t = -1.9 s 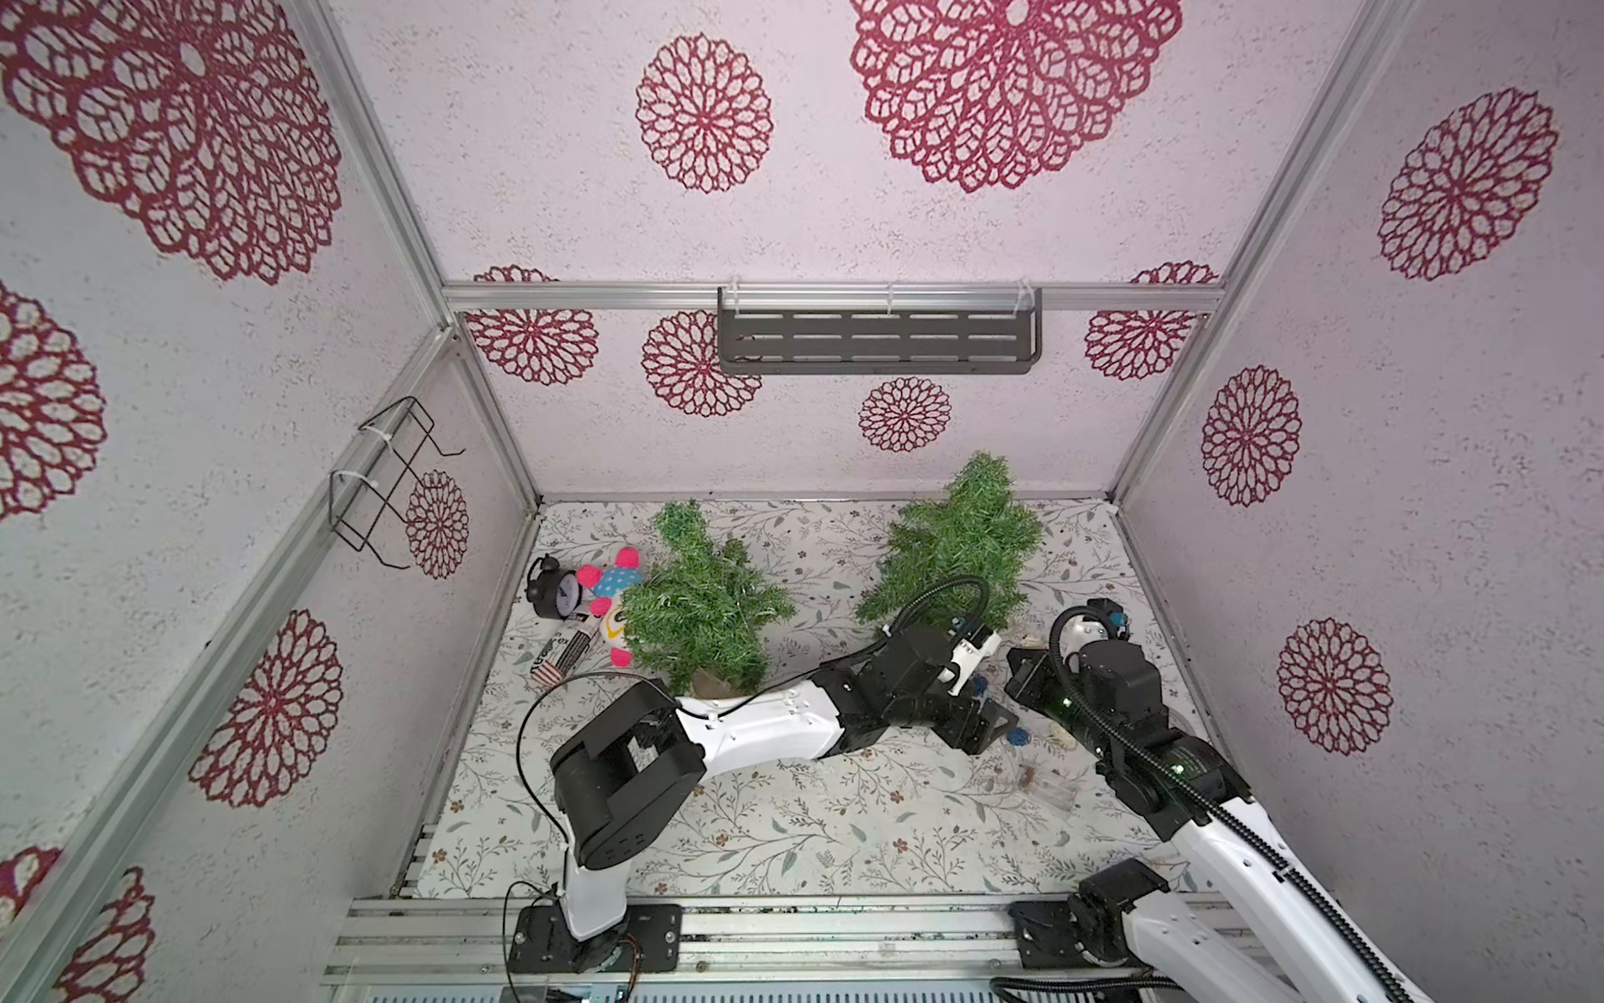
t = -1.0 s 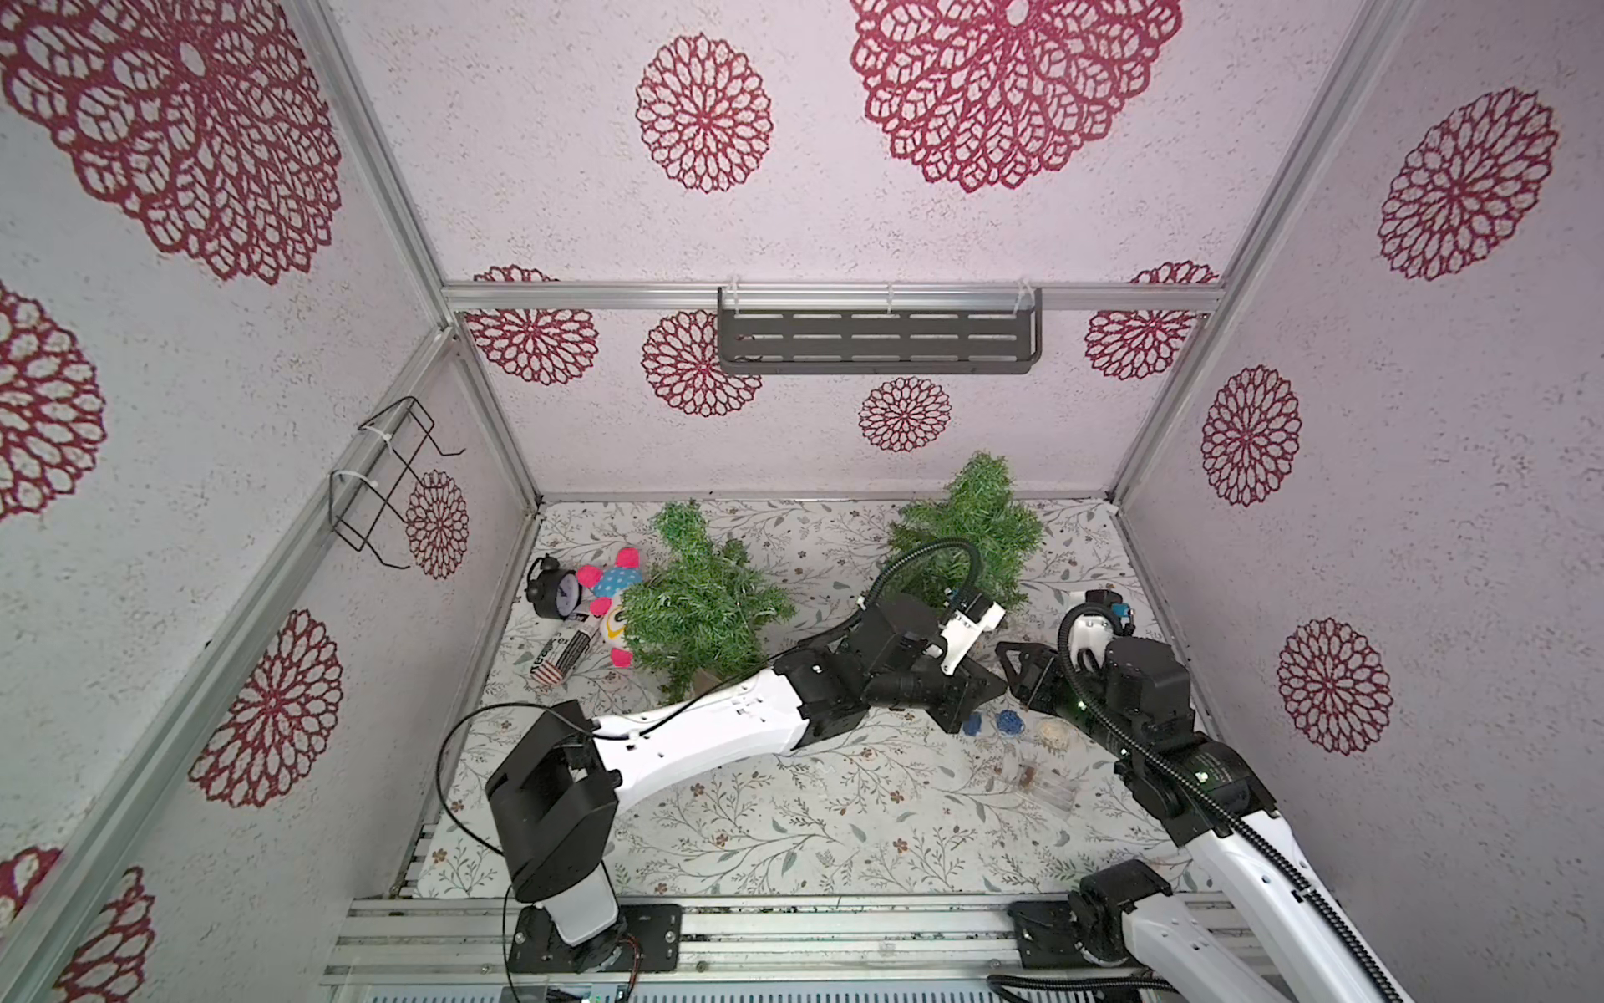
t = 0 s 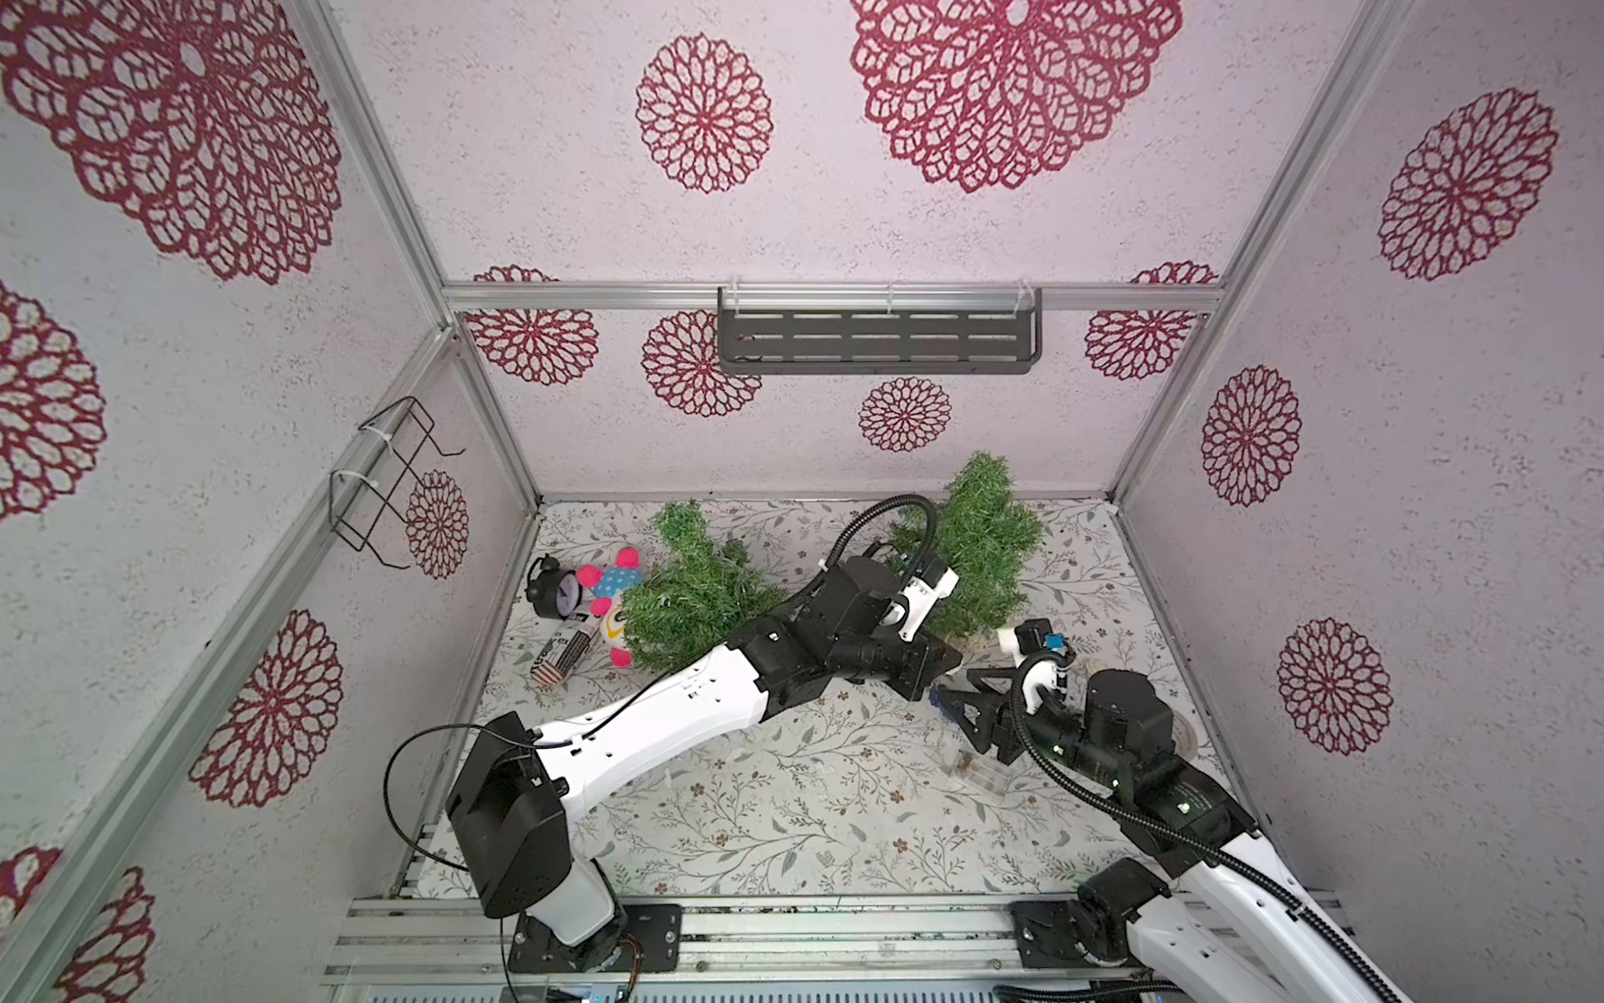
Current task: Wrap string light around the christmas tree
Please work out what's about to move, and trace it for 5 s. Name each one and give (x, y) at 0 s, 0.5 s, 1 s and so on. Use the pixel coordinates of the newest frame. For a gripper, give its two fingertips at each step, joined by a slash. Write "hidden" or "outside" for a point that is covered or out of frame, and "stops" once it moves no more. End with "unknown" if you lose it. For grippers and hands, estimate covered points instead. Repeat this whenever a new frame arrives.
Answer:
string light with blue and cream balls: (977, 720) (977, 717) (965, 710) (954, 702) (951, 700) (951, 698) (955, 693) (954, 690) (926, 701) (906, 723) (903, 721)
robot's left gripper: (956, 658)/(958, 659) (959, 654)/(961, 655) (966, 643)/(967, 644) (923, 641)/(962, 668) (902, 683)/(941, 725) (908, 685)/(947, 734) (934, 674)/(964, 714) (958, 690)/(960, 692) (899, 696)/(900, 698) (865, 665)/(867, 667) (865, 661)/(867, 663)
robot's right gripper: (938, 695)/(964, 677) (932, 689)/(954, 671) (932, 670)/(935, 667) (948, 653)/(948, 653) (969, 638)/(969, 638) (971, 635)/(971, 635) (966, 631)/(966, 631) (966, 626)/(966, 626) (925, 641)/(926, 641) (967, 656)/(994, 660) (1014, 712)/(1050, 736)

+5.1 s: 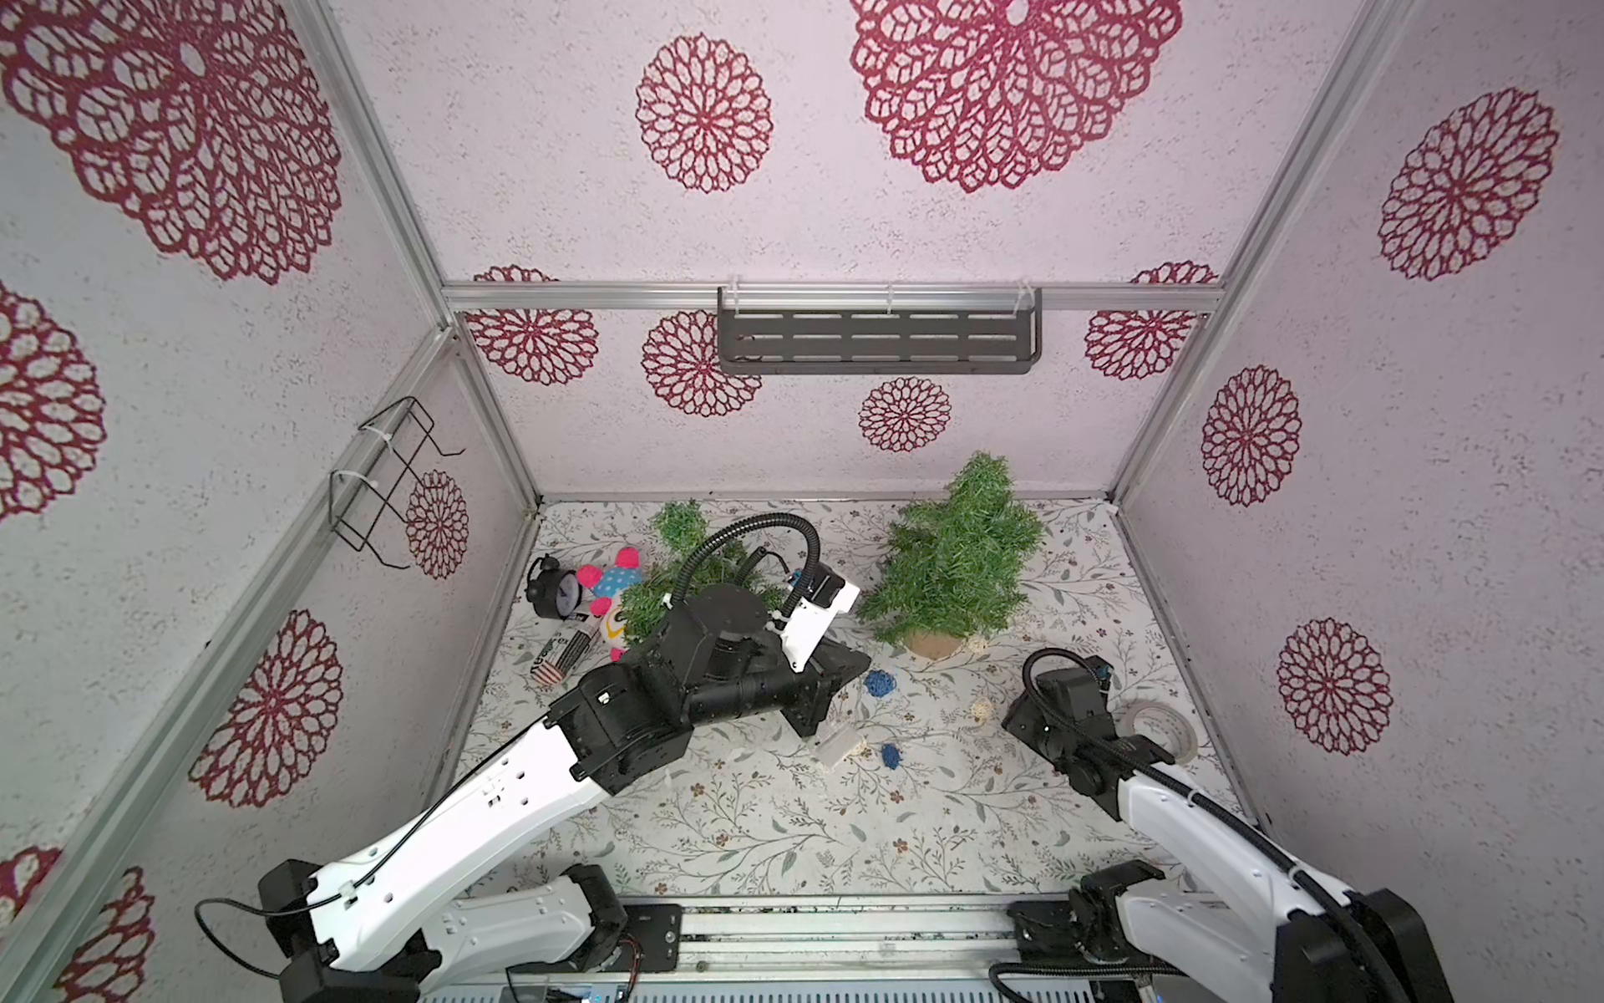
string light with blue and cream balls: (902, 720) (904, 714) (926, 702) (969, 675) (998, 642) (939, 630) (881, 619) (872, 591) (897, 551) (922, 512) (995, 482)
robot's left gripper: (866, 662)/(868, 664) (870, 664)/(872, 666) (875, 671)/(876, 673) (873, 676)/(874, 678) (874, 664)/(875, 666) (869, 661)/(871, 662) (856, 694)/(858, 696) (849, 685)/(850, 687) (842, 644)/(844, 645) (847, 582)/(849, 583) (882, 557)/(884, 558)
robot's right gripper: (1015, 706)/(1049, 731) (1019, 698)/(1027, 706) (1046, 650)/(1047, 650) (1131, 550)/(1131, 550) (1147, 459)/(1147, 459) (1068, 497)/(1068, 497) (898, 492)/(898, 492) (813, 411)/(814, 411) (883, 352)/(883, 352) (996, 303)/(996, 304) (1171, 295)/(1171, 295)

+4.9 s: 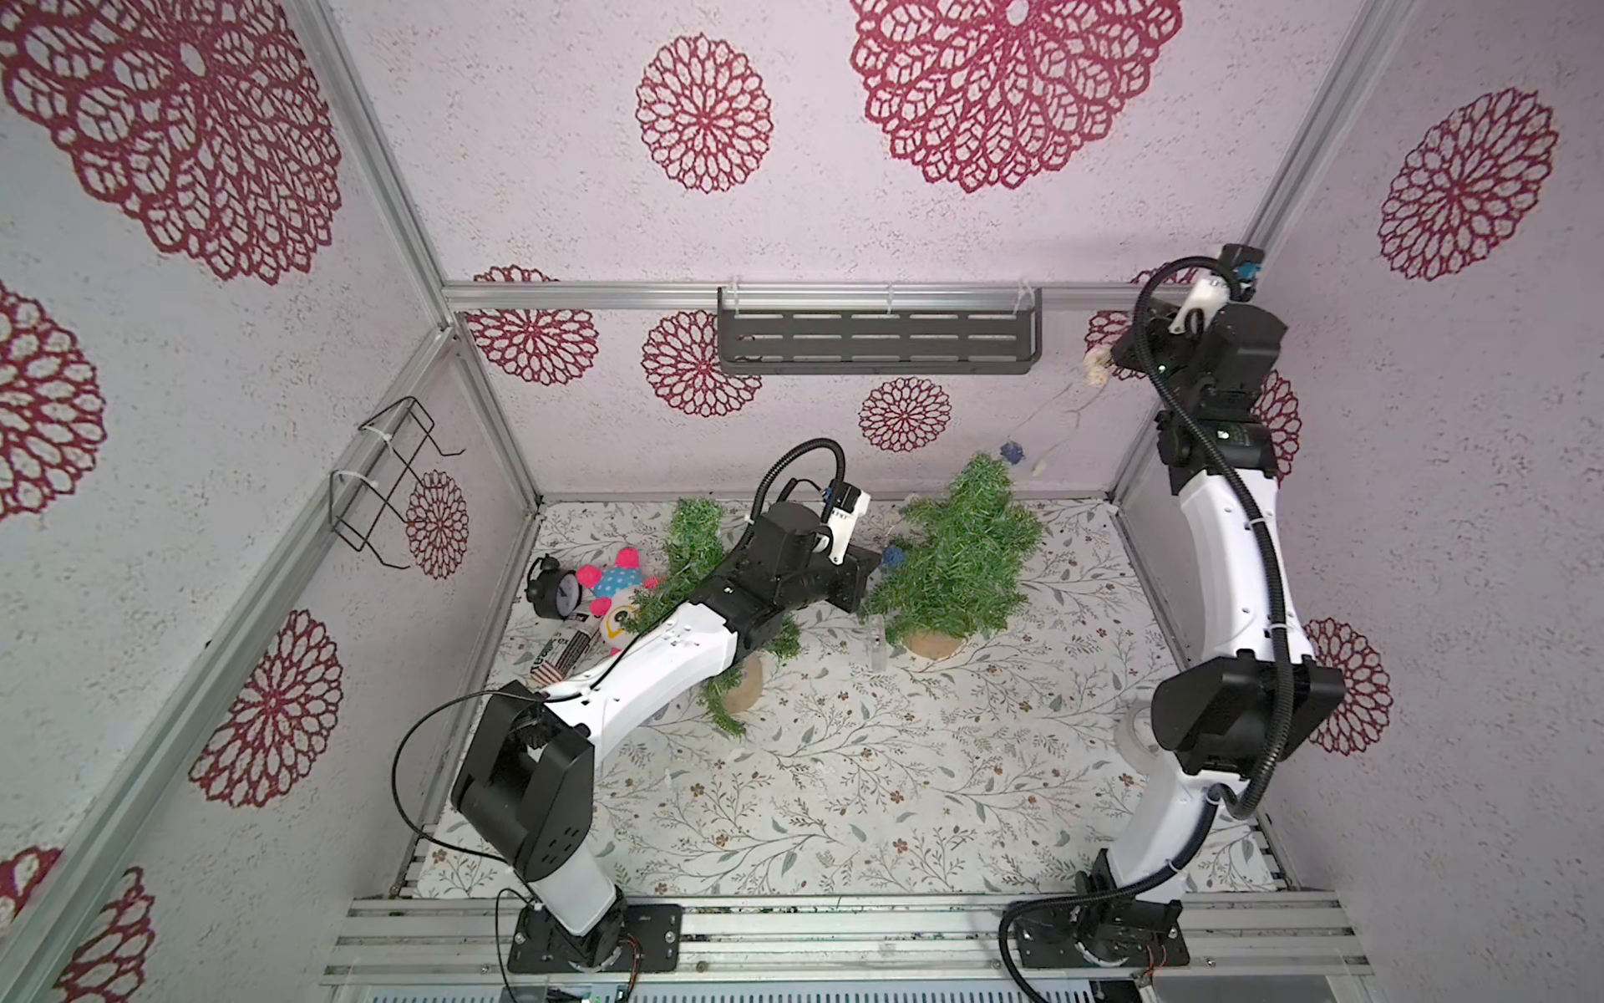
string light with blue and cream balls: (982, 479) (1045, 496) (1030, 555) (1020, 593) (1016, 611) (1011, 622) (1010, 624) (1000, 630) (952, 659) (907, 659) (900, 657)
robot's left gripper: (876, 558)/(878, 559) (893, 573)/(895, 573) (901, 587)/(911, 592) (906, 593)/(930, 605) (927, 605)/(955, 630) (995, 637)/(1029, 682) (1034, 637)/(1067, 674) (1062, 660)/(1063, 662) (1008, 696)/(1009, 698) (912, 722)/(913, 724) (854, 711)/(856, 712)
robot's right gripper: (1143, 298)/(1144, 298) (1225, 320)/(1226, 321) (1191, 438)/(1192, 438) (1146, 513)/(1146, 513) (1107, 574)/(1107, 574) (1091, 584)/(1091, 584) (1086, 583)/(1086, 583) (1085, 581)/(1085, 581) (1059, 592)/(1079, 611) (1040, 605)/(1066, 621) (997, 590)/(1013, 600)

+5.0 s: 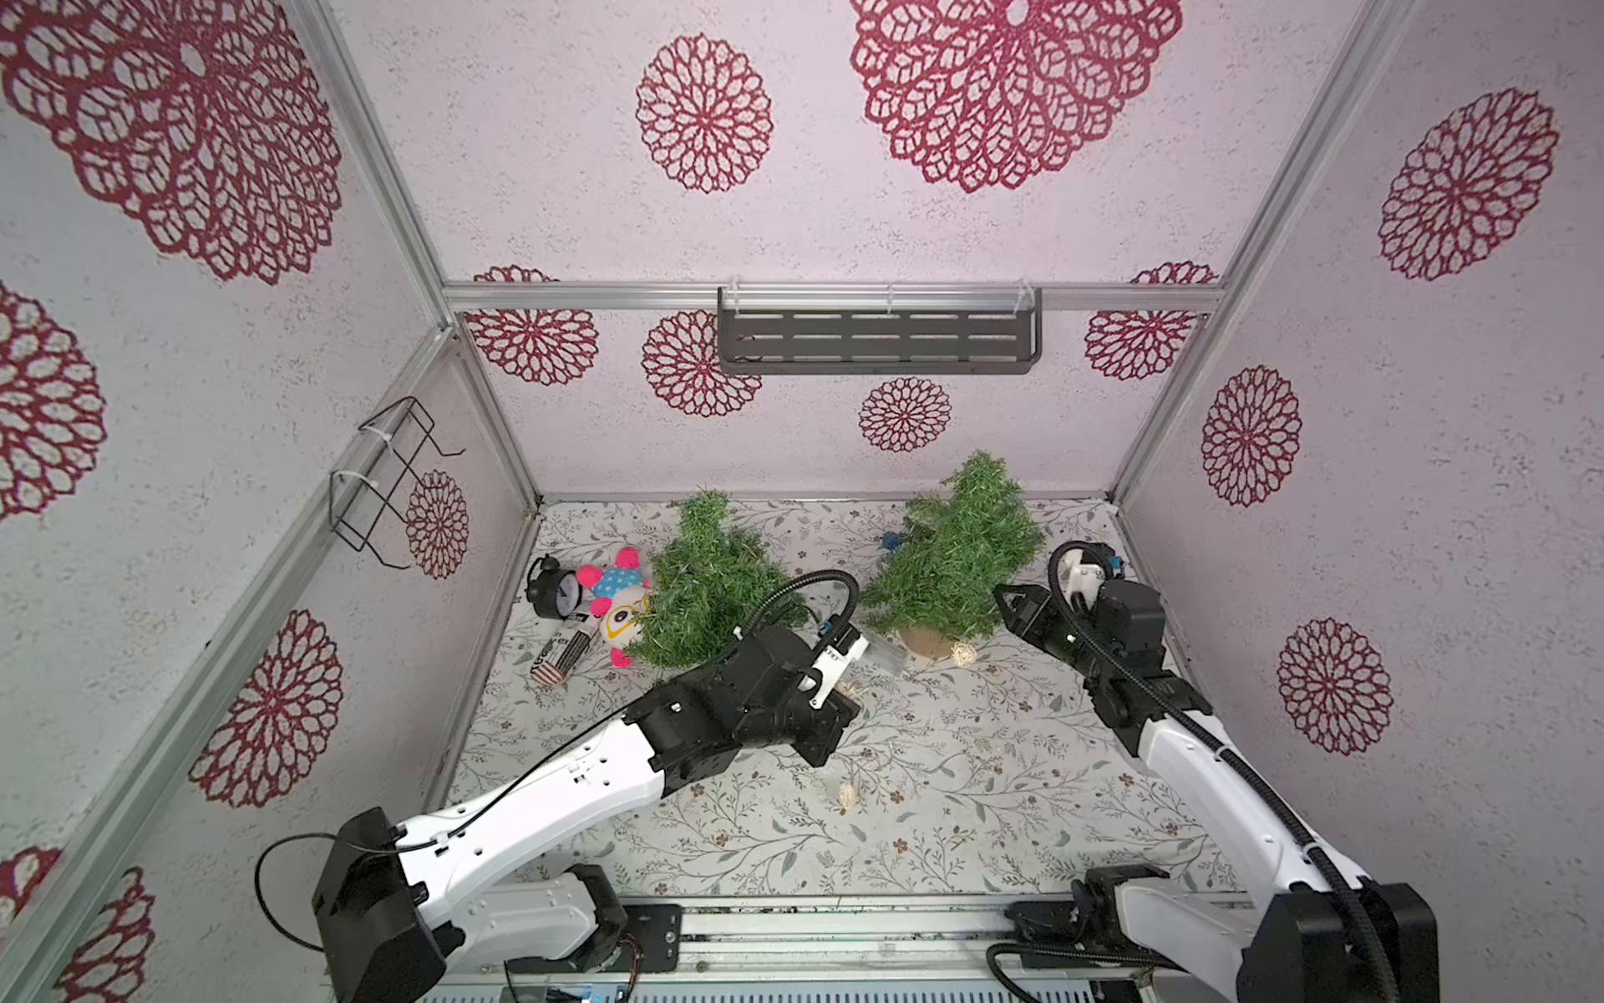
string light with blue and cream balls: (900, 657) (888, 655) (880, 654) (882, 652) (880, 650) (880, 648) (882, 646) (884, 643) (880, 641) (868, 638) (866, 633)
small bushy Christmas tree: (955, 557) (953, 557) (950, 557) (945, 560) (948, 563) (957, 571) (976, 588) (994, 604) (1005, 615) (1003, 618) (989, 625)
robot's left gripper: (854, 711)/(856, 712) (787, 684)/(789, 685) (821, 688)/(823, 688) (834, 681)/(836, 682) (842, 673)/(844, 673) (849, 662)/(850, 663) (865, 701)/(867, 702) (863, 646)/(865, 647) (800, 588)/(802, 588) (831, 578)/(833, 578) (854, 540)/(856, 540)
robot's right gripper: (997, 590)/(1013, 600) (1012, 597)/(1015, 599) (1024, 570)/(1060, 580) (955, 528)/(1005, 518) (944, 491)/(979, 481) (957, 496)/(965, 492) (1005, 506)/(1013, 502) (1003, 530)/(1011, 526) (1005, 533)/(1012, 529) (1000, 540)/(1008, 536) (990, 549)/(997, 544)

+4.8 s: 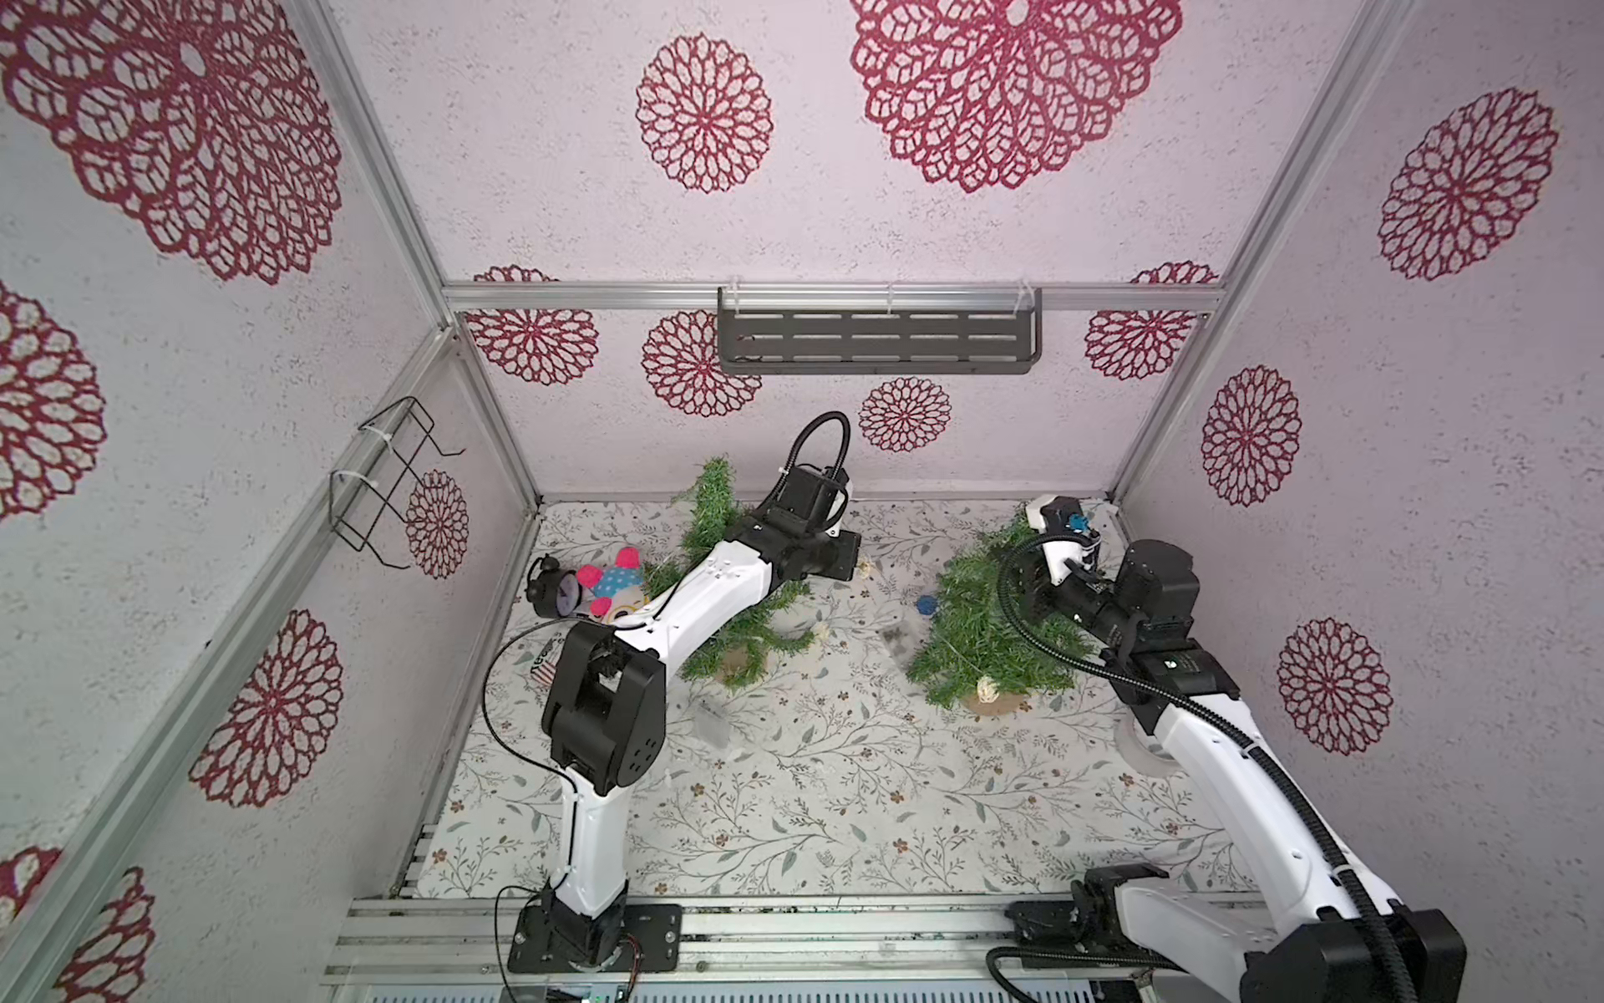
string light with blue and cream balls: (865, 634) (869, 630) (875, 629) (877, 629) (880, 629) (890, 617) (902, 609) (902, 604) (904, 604) (918, 602) (926, 600)
small bushy Christmas tree: (998, 622) (977, 630) stops
robot's left gripper: (846, 552)/(847, 552) (865, 528)/(867, 528) (880, 541)/(881, 541) (883, 540)/(884, 540) (891, 537)/(893, 538) (917, 497)/(918, 499) (948, 473)/(949, 474) (956, 470)/(958, 471) (964, 479)/(965, 480) (955, 503)/(956, 505) (951, 500)/(958, 509)
robot's right gripper: (995, 545)/(1002, 540) (980, 552)/(986, 547) (974, 567)/(999, 547) (1004, 556)/(1038, 533) (1073, 452)/(1100, 455) (997, 508)/(1014, 512) (960, 541)/(977, 528) (927, 540)/(941, 516) (925, 507)/(933, 498) (957, 485)/(957, 485) (971, 483)/(971, 483)

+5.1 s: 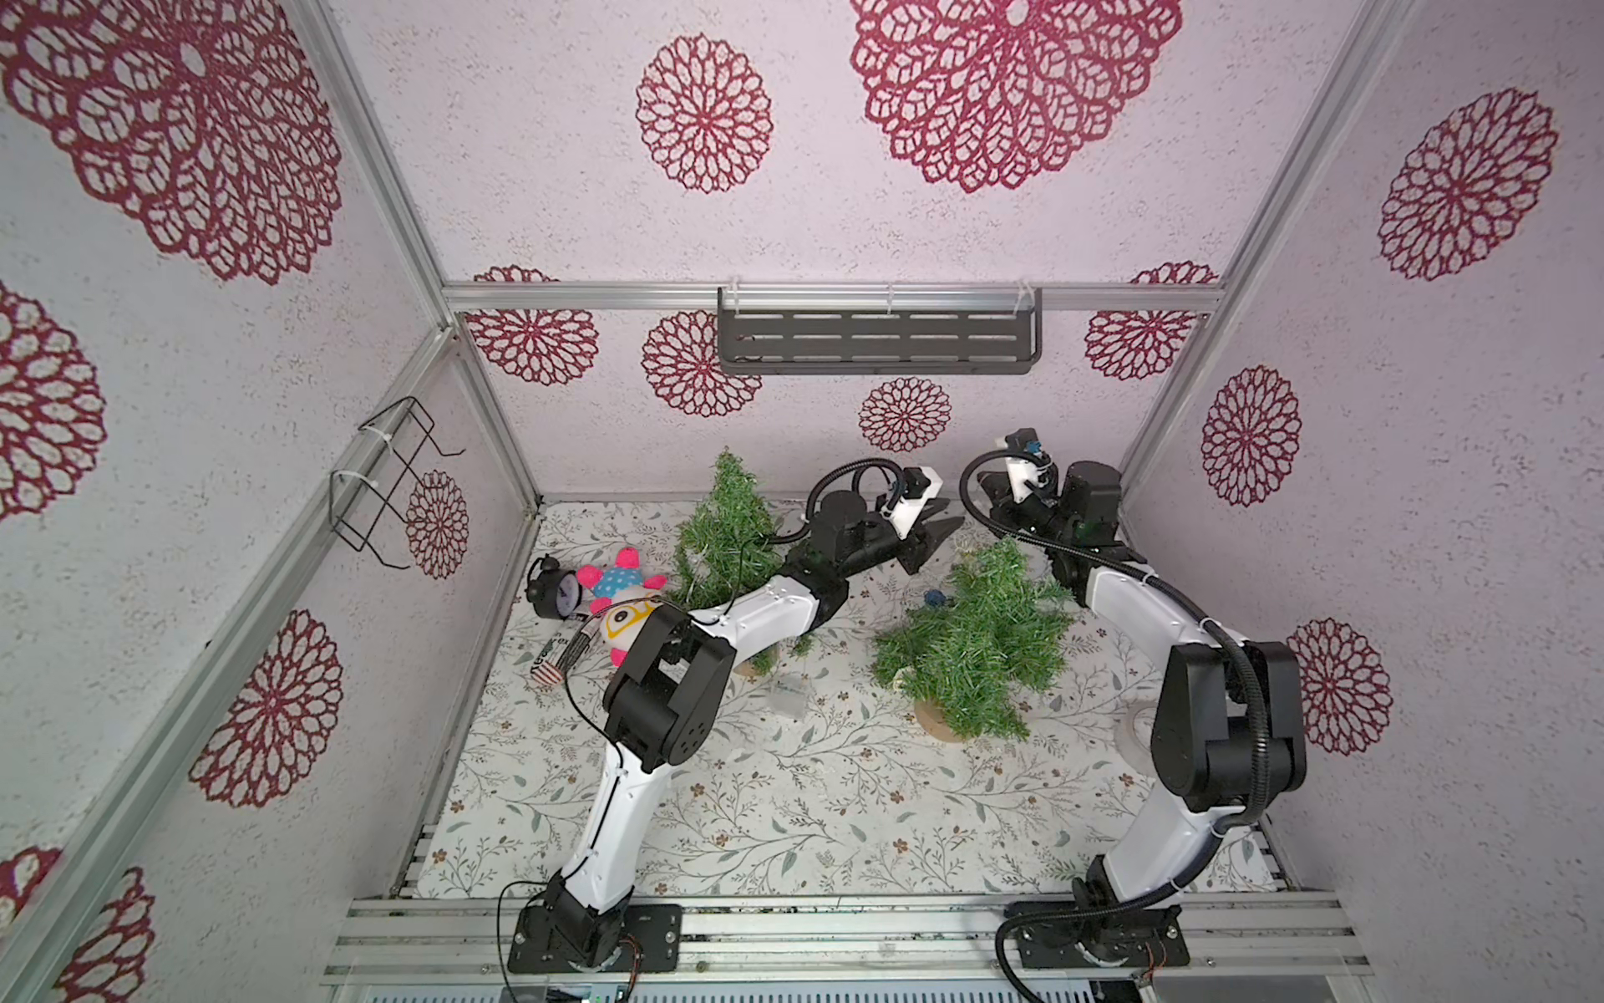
string light with blue and cream balls: (927, 599) (929, 598) (929, 599) (927, 605) (927, 603) (926, 586) (922, 569) (938, 559) stops
small bushy Christmas tree: (972, 642) (972, 642) (972, 642) (972, 642) (969, 637) (955, 619) (932, 597) (935, 575) (937, 558) stops
robot's left gripper: (945, 501)/(961, 519) (925, 501)/(949, 530) (925, 522)/(948, 553) (968, 570)/(994, 621) (1006, 565)/(1016, 583) (972, 531)/(979, 541) (961, 517)/(969, 527) (959, 490)/(968, 499) (959, 478)/(968, 487) (947, 491)/(971, 515) (935, 486)/(971, 522)
robot's right gripper: (981, 475)/(982, 475) (1000, 469)/(1000, 469) (1001, 475)/(1001, 475) (1004, 467)/(1004, 467) (1007, 453)/(1007, 453) (1033, 421)/(1034, 421) (1063, 442)/(1063, 441) (1093, 458)/(1093, 458) (1030, 534)/(1031, 534) (1011, 545)/(1011, 545) (1014, 539)/(1014, 539)

